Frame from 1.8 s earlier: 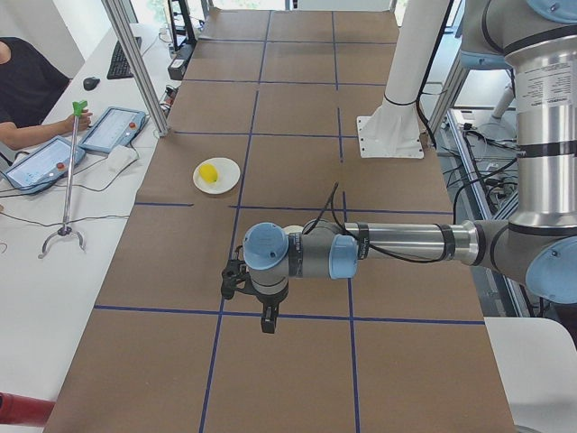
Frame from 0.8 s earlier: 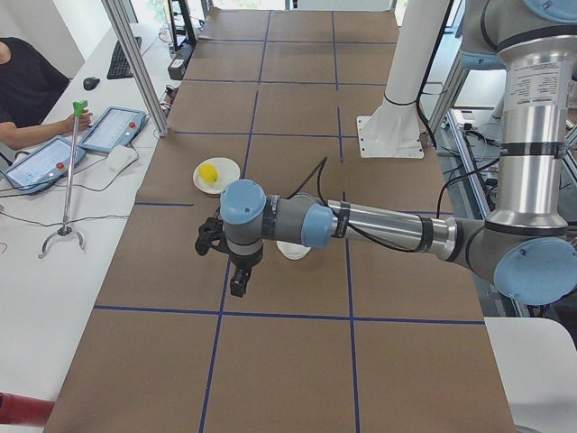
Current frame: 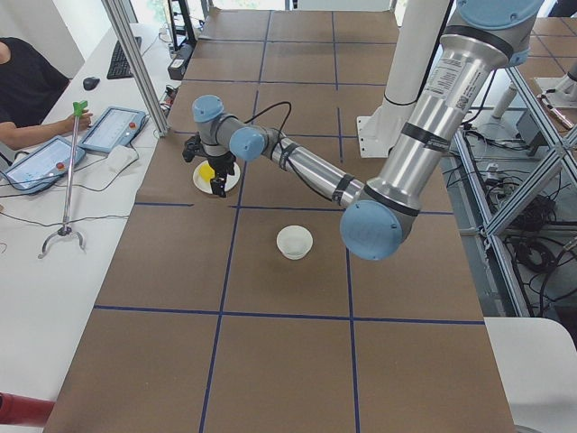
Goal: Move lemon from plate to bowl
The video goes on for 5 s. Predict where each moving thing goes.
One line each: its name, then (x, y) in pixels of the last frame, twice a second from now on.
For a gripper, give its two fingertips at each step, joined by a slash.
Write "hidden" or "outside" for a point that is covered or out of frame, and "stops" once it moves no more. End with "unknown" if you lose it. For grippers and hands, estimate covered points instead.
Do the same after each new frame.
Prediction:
yellow lemon: (208, 172) (208, 172) (208, 172) (208, 173) (208, 174) (204, 171) (200, 169) (218, 182) (243, 202) (269, 222) (288, 231)
black robot gripper: (219, 196)/(225, 179) (210, 183)/(216, 169) (201, 171)/(207, 160) (203, 177)/(209, 165) (205, 183)/(210, 170) (201, 180)/(207, 168) (198, 178)/(204, 165) (218, 192)/(221, 179) (247, 213)/(246, 200) (277, 234)/(272, 220) (298, 244)/(291, 229)

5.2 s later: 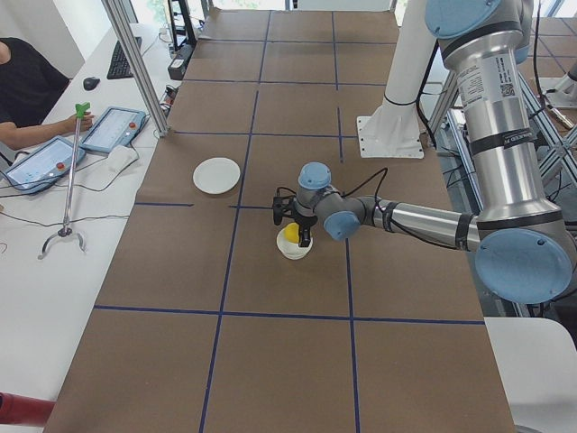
yellow lemon: (295, 233) (296, 240) (297, 246) (297, 246) (297, 246) hidden hidden hidden hidden hidden hidden
black robot gripper: (304, 245)/(297, 230) (304, 245)/(298, 230) (302, 246)/(297, 231) (282, 262)/(285, 246) (268, 283)/(276, 265) (278, 322)/(284, 302) (291, 330)/(295, 310) (291, 328)/(294, 308) stops

